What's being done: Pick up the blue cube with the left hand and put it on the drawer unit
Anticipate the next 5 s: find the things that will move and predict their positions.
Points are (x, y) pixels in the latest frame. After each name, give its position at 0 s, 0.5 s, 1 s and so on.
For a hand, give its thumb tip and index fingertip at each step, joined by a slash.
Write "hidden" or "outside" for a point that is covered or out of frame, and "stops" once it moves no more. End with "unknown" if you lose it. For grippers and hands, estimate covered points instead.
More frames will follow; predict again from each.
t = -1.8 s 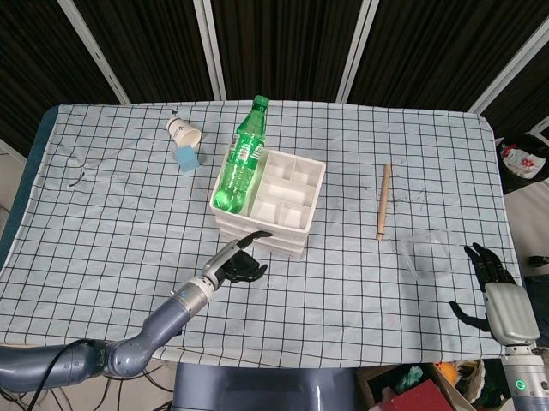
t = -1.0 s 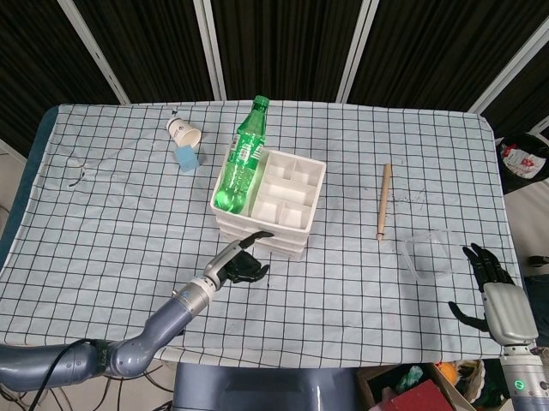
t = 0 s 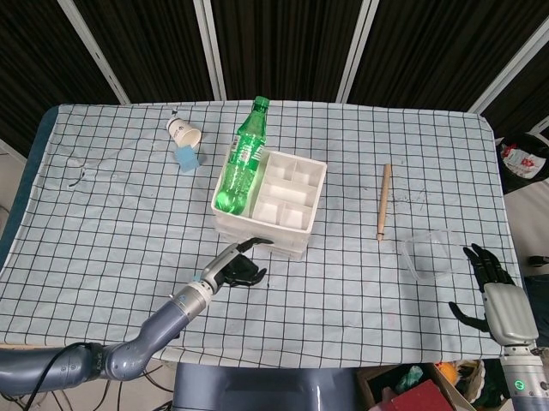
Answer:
clear plastic drawer: (266, 209) (264, 213) (264, 213) (264, 213) (264, 214) (262, 219) (257, 231) (255, 239) stops
left robot hand: (266, 269)/(273, 242) (258, 275)/(267, 248) (244, 291)/(252, 256) (231, 279)/(241, 240) (226, 267)/(238, 231) (231, 264)/(241, 239) (227, 275)/(237, 246) (211, 286)/(220, 237) (169, 289)/(174, 243) (151, 294)/(155, 258) (184, 293)/(187, 267)

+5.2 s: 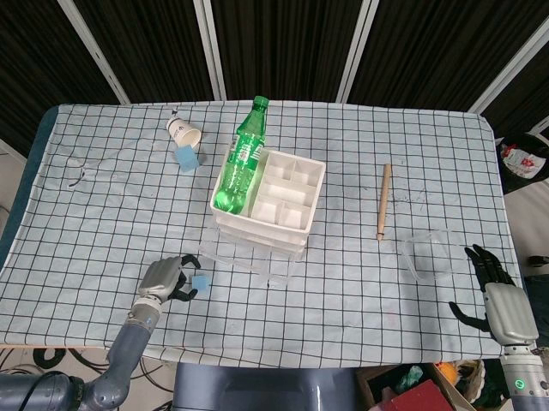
small light blue cube: (200, 283) (204, 280) (207, 276) (207, 276) (206, 274) (201, 265) (203, 253) (238, 248) stops
left robot hand: (196, 290)/(200, 267) (203, 287)/(207, 269) (206, 291)/(208, 266) (205, 287)/(208, 266) (203, 282)/(206, 265) (196, 274)/(201, 257) (196, 263)/(203, 244) (232, 259)/(236, 239) (232, 267)/(234, 247) (214, 274)/(210, 272) (222, 294)/(219, 293)

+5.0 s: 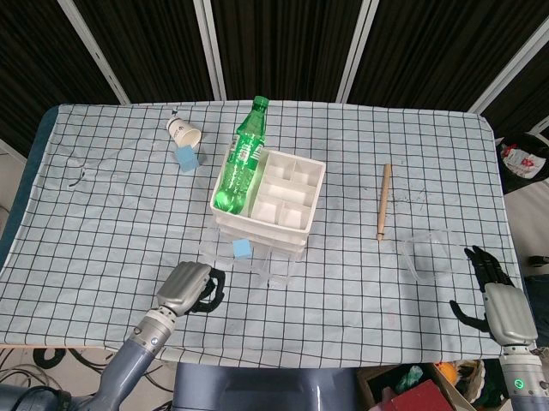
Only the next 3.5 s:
small light blue cube: (242, 248) (242, 248) (248, 233) (252, 225) hidden hidden hidden hidden
clear plastic drawer: (255, 239) (255, 239) (261, 223) (264, 211) (266, 204) stops
left robot hand: (222, 294)/(219, 293) (246, 295)/(244, 293) (256, 278)/(255, 276) (256, 265)/(255, 261) (257, 257)/(255, 254) (251, 255)/(249, 252) (205, 260)/(204, 254) (111, 282)/(107, 241)

